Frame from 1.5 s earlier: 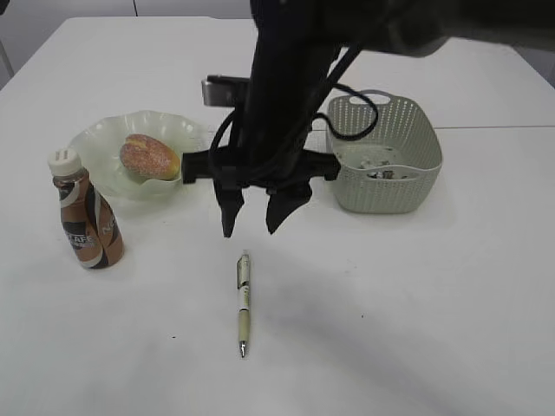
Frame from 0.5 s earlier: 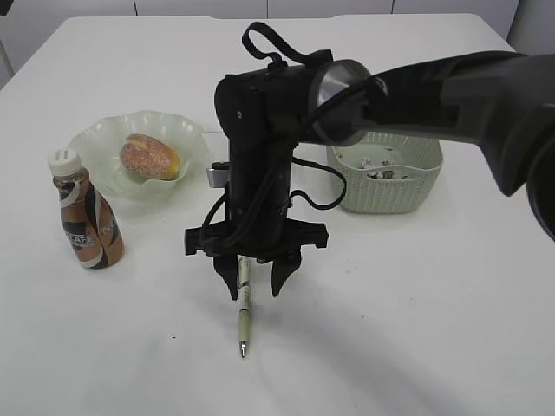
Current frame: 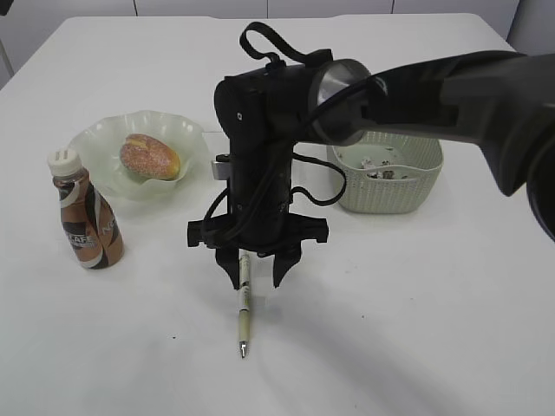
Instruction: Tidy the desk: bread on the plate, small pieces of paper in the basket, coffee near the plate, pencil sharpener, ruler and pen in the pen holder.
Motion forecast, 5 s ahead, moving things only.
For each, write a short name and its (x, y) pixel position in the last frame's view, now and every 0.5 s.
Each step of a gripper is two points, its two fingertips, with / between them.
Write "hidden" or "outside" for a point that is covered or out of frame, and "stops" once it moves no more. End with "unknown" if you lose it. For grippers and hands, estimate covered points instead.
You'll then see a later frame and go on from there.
cream and white ballpoint pen: (244, 303) (244, 303) (244, 303) (244, 303) (244, 303) (244, 303) (242, 303) (239, 304) (228, 309) (228, 303) (227, 283)
robot's right gripper: (231, 286)/(265, 284) (220, 284)/(253, 282) (212, 272)/(244, 270) (217, 282)/(248, 278) (217, 285)/(248, 281) (216, 286)/(245, 281) (227, 285)/(233, 284) (222, 286)/(228, 284) (209, 294)/(214, 292) (202, 287)/(206, 285) (195, 258)/(199, 255)

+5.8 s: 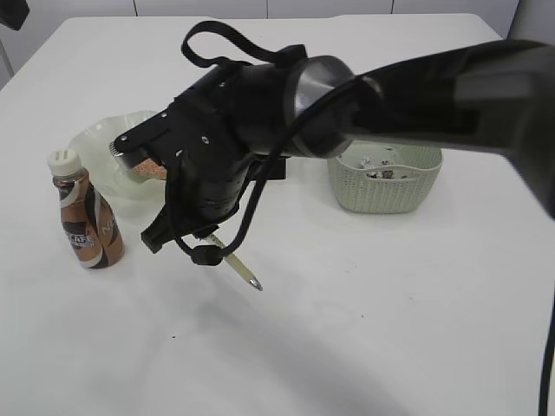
cream and white ballpoint pen: (220, 248) (196, 205) (225, 125) (255, 62) (257, 53) (261, 61) (268, 77) (266, 92) (262, 112) (259, 127) (259, 127)
robot's left gripper: outside/(23, 10) (4, 12)/(30, 17) (6, 14)/(32, 20) (28, 39)/(54, 46) (19, 33)/(44, 41) (16, 31)/(42, 38) (17, 29)/(43, 36) (19, 26)/(45, 33) (19, 26)/(45, 33) (21, 24)/(47, 31) (23, 31)/(59, 41)
robot's right gripper: (189, 229)/(192, 226) (160, 182)/(164, 179) (219, 89)/(223, 87) (264, 18)/(268, 17) (252, 13)/(255, 12) (264, 33)/(268, 32) (264, 56)/(267, 55) (258, 61)/(264, 60) (250, 72)/(272, 69) (267, 59)/(290, 54) (311, 69)/(340, 65)

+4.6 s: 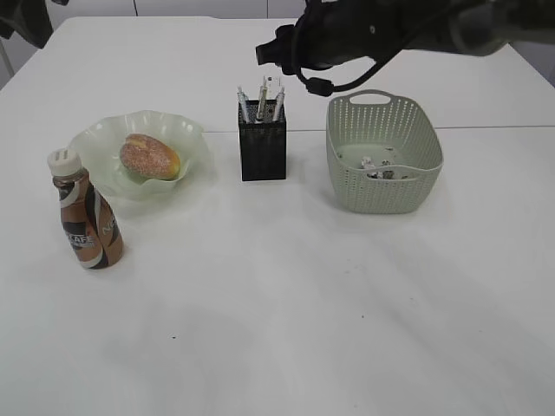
robot's left gripper: (23, 22)/(49, 30) (26, 36)/(69, 47) (27, 38)/(70, 49) (13, 12)/(57, 17) outside stops
robot's right gripper: (277, 57)/(301, 52) (329, 86)/(359, 81) (336, 123)/(368, 118) (349, 35)/(386, 34) outside outside outside stops

